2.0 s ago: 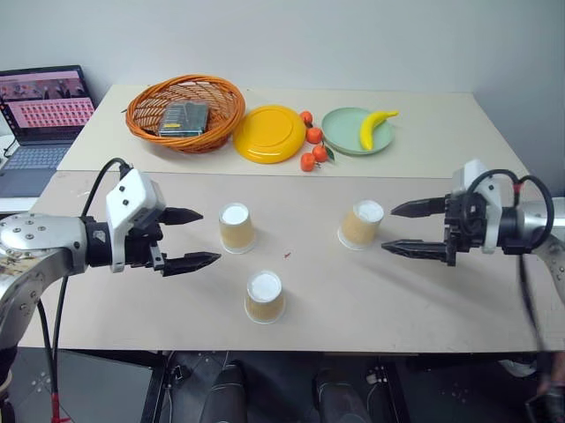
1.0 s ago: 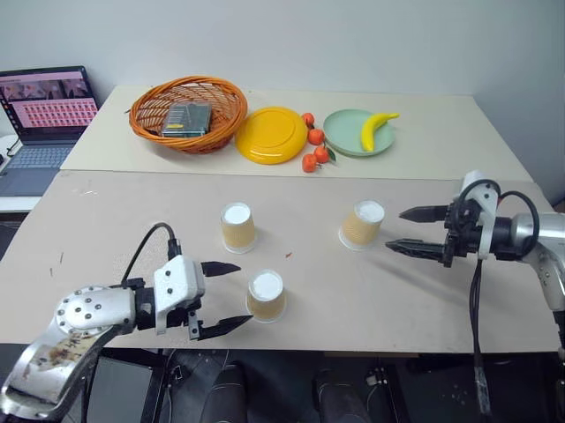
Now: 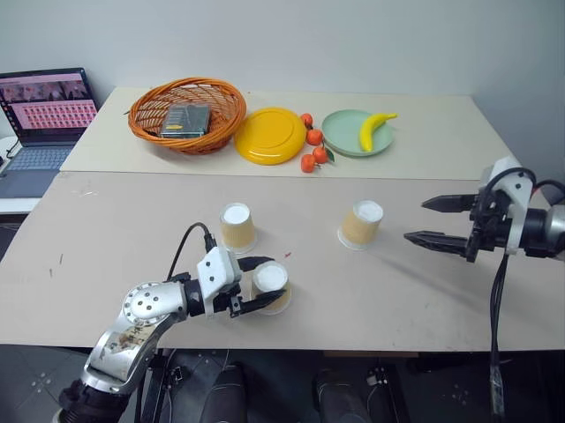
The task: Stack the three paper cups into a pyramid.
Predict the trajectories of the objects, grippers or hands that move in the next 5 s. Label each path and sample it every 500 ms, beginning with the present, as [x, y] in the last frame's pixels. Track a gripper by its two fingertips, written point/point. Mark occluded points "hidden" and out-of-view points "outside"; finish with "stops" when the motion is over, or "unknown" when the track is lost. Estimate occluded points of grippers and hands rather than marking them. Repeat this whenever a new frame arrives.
brown paper cup: [271, 288] [260, 257] [288, 262] [304, 261] [308, 266] [306, 263] stops
left gripper: [275, 260]/[287, 290] [263, 231]/[275, 257] [296, 235]/[302, 267] [316, 234]/[319, 267] [322, 239]/[325, 271] [319, 228]/[323, 266] [316, 218]/[321, 261] [271, 194]/[280, 238] [195, 195]/[222, 226] [192, 197]/[226, 222] [215, 204]/[245, 226]
right gripper: [421, 204]/[403, 235] [424, 203]/[405, 233] [429, 212]/[409, 241] [431, 215]/[407, 244] [430, 213]/[404, 241] [430, 210]/[405, 238] [430, 207]/[405, 235] [400, 206]/[387, 241] [364, 199]/[366, 238] [364, 199]/[366, 237] [384, 201]/[383, 241]

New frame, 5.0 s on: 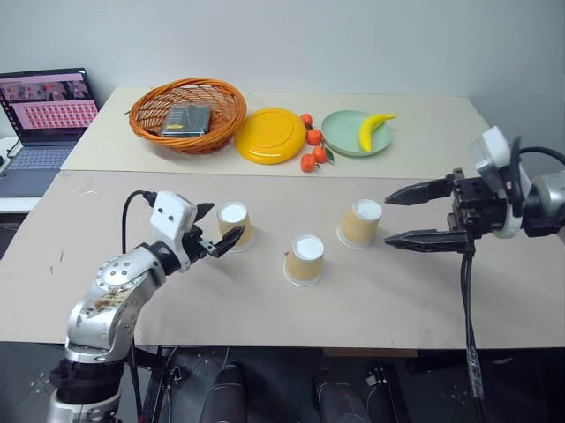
brown paper cup: [304, 261] [304, 261] [304, 261] [304, 261] [308, 261] [316, 261] stops
brown paper cup: [237, 228] [237, 228] [237, 224] [234, 264] [259, 263] [275, 262] stops
brown paper cup: [360, 225] [360, 225] [360, 225] [360, 225] [360, 225] [360, 225] [360, 225] [360, 225] [360, 225] [360, 225] [349, 204]
left gripper: [215, 204]/[245, 226] [229, 205]/[254, 223] [232, 204]/[253, 216] [235, 241]/[252, 266] [259, 239]/[276, 265] [275, 239]/[292, 264] [275, 227]/[295, 261] [248, 171]/[271, 205] [236, 192]/[255, 233] [231, 197]/[250, 242] [235, 205]/[253, 249]
right gripper: [384, 201]/[383, 241] [394, 196]/[390, 236] [402, 195]/[396, 234] [388, 197]/[383, 236] [400, 200]/[394, 239] [412, 197]/[406, 238] [413, 196]/[406, 236] [396, 209]/[383, 238] [385, 205]/[370, 229] [371, 199]/[355, 219] [358, 175]/[347, 204]

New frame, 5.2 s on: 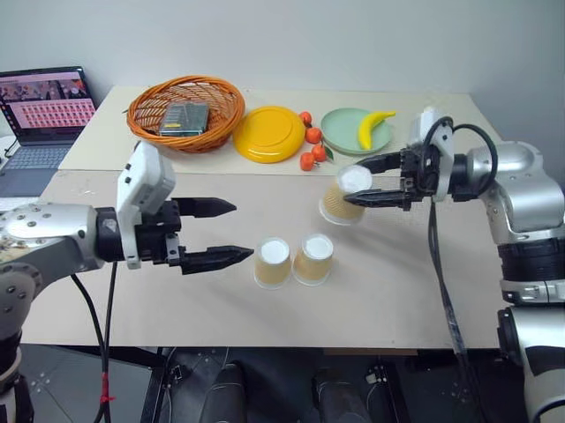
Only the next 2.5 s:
brown paper cup: [345, 196] [314, 201] [289, 205] [285, 212] [290, 223] [294, 233]
left gripper: [237, 208]/[254, 251] [247, 214]/[263, 256] stops
right gripper: [353, 166]/[343, 198] [318, 167]/[313, 206] [292, 169]/[286, 208] [289, 177]/[283, 214] [292, 188]/[288, 228] [295, 200]/[294, 241]

